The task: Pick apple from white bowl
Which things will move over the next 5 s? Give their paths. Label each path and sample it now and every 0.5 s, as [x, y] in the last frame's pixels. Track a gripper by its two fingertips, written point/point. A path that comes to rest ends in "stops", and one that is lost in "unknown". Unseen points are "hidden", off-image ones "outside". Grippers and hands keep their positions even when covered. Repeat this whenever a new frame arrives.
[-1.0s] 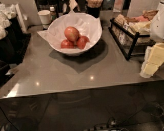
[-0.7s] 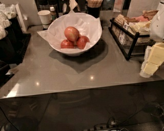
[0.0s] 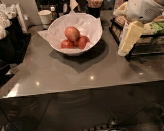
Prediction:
robot gripper: [122, 54]/[115, 14] [112, 46]/[105, 9] [106, 41]/[100, 7] [100, 38]/[96, 6] [95, 35]/[93, 6] [92, 36]/[90, 9] [88, 36]/[88, 12] [85, 38]/[86, 15] [82, 40]/[82, 18] [78, 41]/[78, 21] [75, 41]/[75, 23]

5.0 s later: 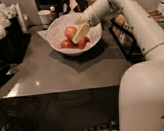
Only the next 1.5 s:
robot gripper: [75, 41]/[75, 23] [72, 42]/[72, 24] [71, 42]/[71, 26] [70, 41]/[71, 27]

